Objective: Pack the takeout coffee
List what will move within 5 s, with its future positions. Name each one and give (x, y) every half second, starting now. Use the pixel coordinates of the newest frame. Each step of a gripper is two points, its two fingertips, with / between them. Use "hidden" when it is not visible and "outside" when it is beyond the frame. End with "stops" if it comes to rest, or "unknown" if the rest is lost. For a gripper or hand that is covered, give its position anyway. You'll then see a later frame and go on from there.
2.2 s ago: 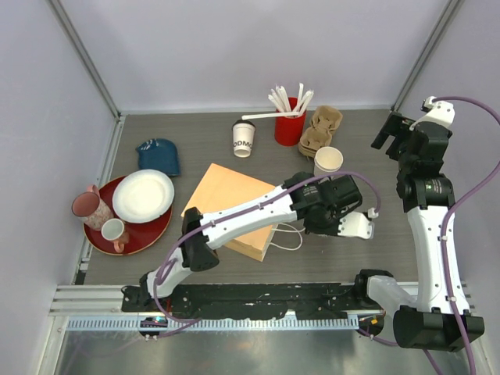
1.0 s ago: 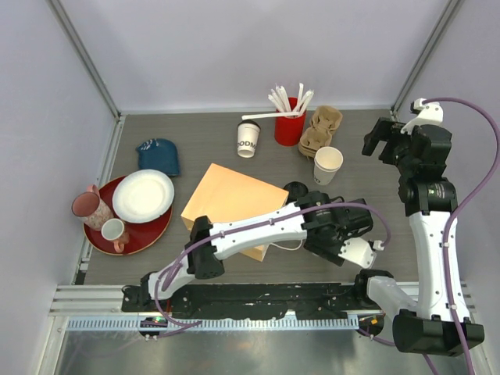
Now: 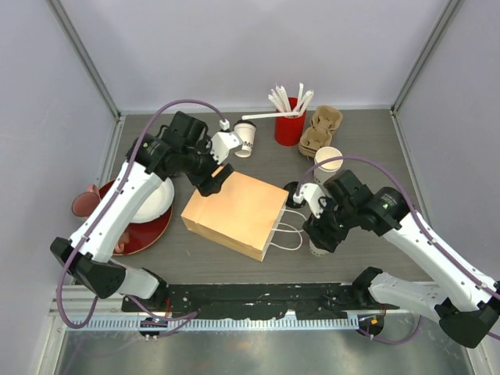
white coffee cup with black lid: (322, 241) (322, 241) (323, 239) (341, 216) (366, 178) (373, 168) stops
white coffee cup with black lid: (245, 138) (246, 138) (247, 138) (246, 138) (246, 138) (247, 138) (246, 139) (244, 139) (242, 137) (240, 134) (233, 128)
robot's left gripper: (209, 173)/(221, 191) (212, 172)/(224, 189) (214, 172)/(225, 190) (216, 177)/(226, 194) (212, 167)/(230, 180) (214, 153)/(236, 159) (228, 138)/(253, 140) (228, 143)/(251, 145) (233, 148)/(250, 149) (228, 147)/(246, 150) (224, 146)/(242, 150)
robot's right gripper: (317, 245)/(326, 227) (316, 244)/(320, 235) (318, 243)/(321, 239) (332, 224)/(332, 223) (367, 169)/(368, 169) (366, 161)/(366, 161) (358, 159)/(372, 159) (363, 153)/(381, 152) (365, 151)/(384, 150) (367, 148)/(386, 147) (366, 146)/(386, 145)

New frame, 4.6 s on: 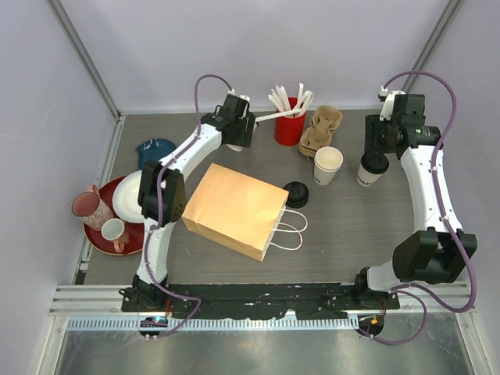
white coffee cup with black lid: (240, 133) (231, 125) (222, 118) (213, 110) (206, 133) (199, 156) (198, 160) (200, 157) (226, 143) (318, 165) (369, 193)
robot's left gripper: (228, 140)/(245, 144) (221, 154)/(238, 158) (197, 136)/(216, 140) (189, 121)/(208, 133) (182, 156)/(197, 179) (178, 157)/(192, 179) (178, 153)/(193, 176) (179, 152)/(195, 176) (178, 154)/(197, 184) (168, 159)/(192, 184) (174, 179)/(200, 196)
robot's right gripper: (367, 147)/(387, 147) (366, 145)/(386, 144) (361, 135)/(382, 135) (301, 133)/(319, 123) (252, 141)/(261, 130) (202, 156)/(214, 148) (206, 157)/(212, 154) (208, 156)/(208, 156) (229, 144)/(229, 144) (321, 146)/(321, 146) (369, 192)/(369, 192)

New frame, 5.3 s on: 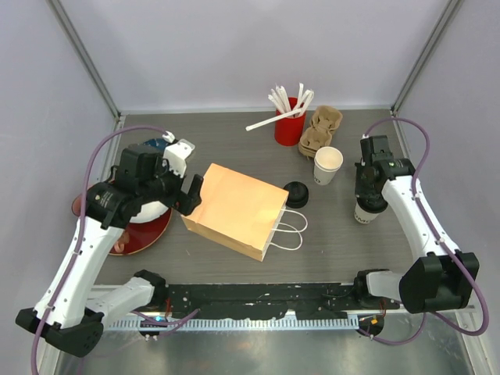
white paper-wrapped straw: (273, 120) (273, 120) (273, 120) (273, 120) (273, 120) (273, 120) (274, 120) (277, 122) (282, 127) (280, 148) (279, 161)
robot's right gripper: (363, 196)/(364, 196) (359, 194)/(362, 195) (353, 170)/(372, 171) (322, 122)/(336, 116) (316, 127)/(325, 118) (319, 131)/(320, 129) (318, 134)/(323, 128) (315, 130)/(324, 121) (316, 134)/(322, 127) (318, 130)/(320, 128) (324, 129)/(325, 127)

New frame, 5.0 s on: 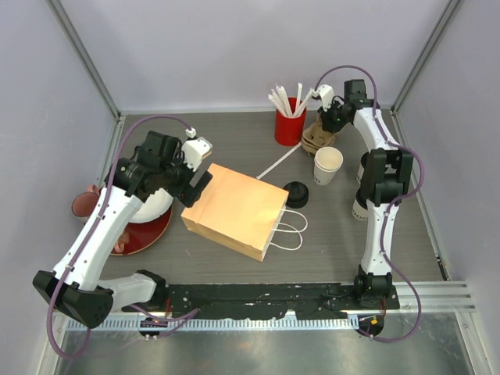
brown paper bag with white handles: (235, 211) (235, 211) (235, 211) (235, 211) (235, 211) (233, 209) (230, 205) (223, 197) (241, 190) (242, 179) (223, 175)
brown pulp cup carrier: (323, 127) (326, 123) (324, 127) (329, 125) (346, 118) (355, 116) (352, 121) (352, 122) (318, 133) (300, 151) (289, 162)
robot's left gripper: (177, 178)/(199, 197) (178, 180)/(200, 199) (178, 180)/(200, 200) (184, 180)/(204, 198) (231, 196)/(249, 221) (268, 213)/(280, 240) (254, 208)/(266, 227) (250, 216)/(250, 216) (225, 183)/(226, 183) (230, 171)/(230, 171) (227, 172)/(228, 172)
robot's right gripper: (323, 129)/(325, 127) (326, 126)/(328, 124) (323, 129)/(326, 127) (327, 128)/(329, 128) (360, 103)/(362, 102) (364, 114)/(366, 113) (358, 118)/(360, 117) (359, 118)/(361, 118) (330, 124)/(332, 123) (300, 150)/(302, 149) (292, 157)/(294, 156)

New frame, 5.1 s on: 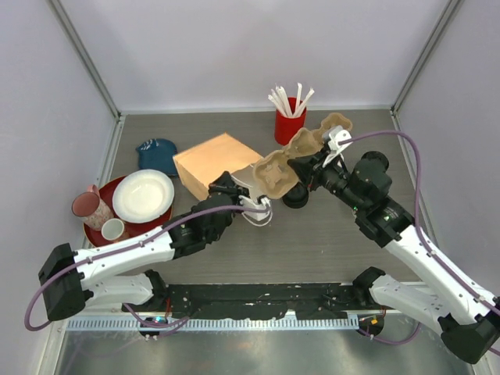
brown paper bag with white handles: (221, 174) (217, 176) (215, 181) (217, 183) (217, 185) (217, 187) (219, 186) (221, 185) (222, 186) (217, 190) (207, 193)
brown pulp cup carrier: (287, 162) (278, 180) (271, 192) (278, 197) (266, 198) (248, 198) (246, 194) (244, 190) (243, 188) (239, 189) (229, 197)
robot's left gripper: (227, 173)/(227, 173) (221, 185)/(222, 185) (216, 187)/(216, 187) (216, 185)/(216, 185) (217, 184)/(218, 184) (219, 184)/(219, 185) (222, 183)/(222, 183) (222, 183)/(222, 183) (222, 183)/(222, 183) (222, 180)/(222, 181) (226, 179)/(226, 180)
robot's right gripper: (289, 160)/(291, 159) (279, 179)/(280, 177) (278, 188)/(279, 187) (287, 195)/(288, 194) (270, 199)/(271, 198) (251, 194)/(252, 193) (238, 196)/(239, 195) (247, 182)/(248, 180) (245, 181)/(246, 180) (241, 181)/(243, 180) (233, 192)/(234, 191)

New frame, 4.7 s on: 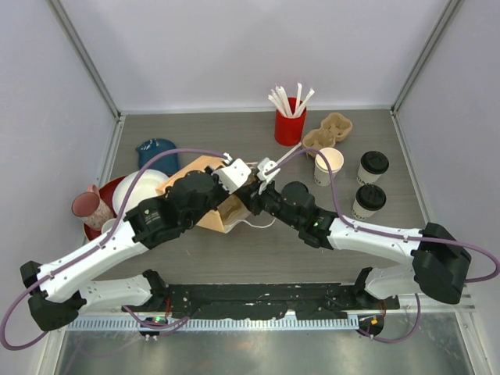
brown paper bag with white handles: (209, 194) (206, 192) (217, 195) (222, 195) (221, 192) (218, 189) (221, 190) (230, 194) (230, 190) (230, 186) (230, 182)
robot's left gripper: (224, 178)/(224, 178) (226, 178)/(226, 179) (234, 181)/(234, 182) (236, 182)/(236, 182) (219, 192)/(227, 204) (207, 201)/(215, 216) (212, 203)/(212, 203) (215, 203)/(215, 204) (211, 195)/(212, 195) (220, 199)/(220, 200) (219, 192)/(220, 193)
robot's right gripper: (234, 191)/(236, 189) (226, 193)/(227, 191) (226, 195)/(227, 194) (224, 193)/(225, 193) (225, 202)/(227, 201) (222, 204)/(224, 203) (222, 203)/(224, 202) (221, 190)/(223, 189) (224, 197)/(225, 196) (220, 189)/(222, 188) (222, 181)/(224, 180)

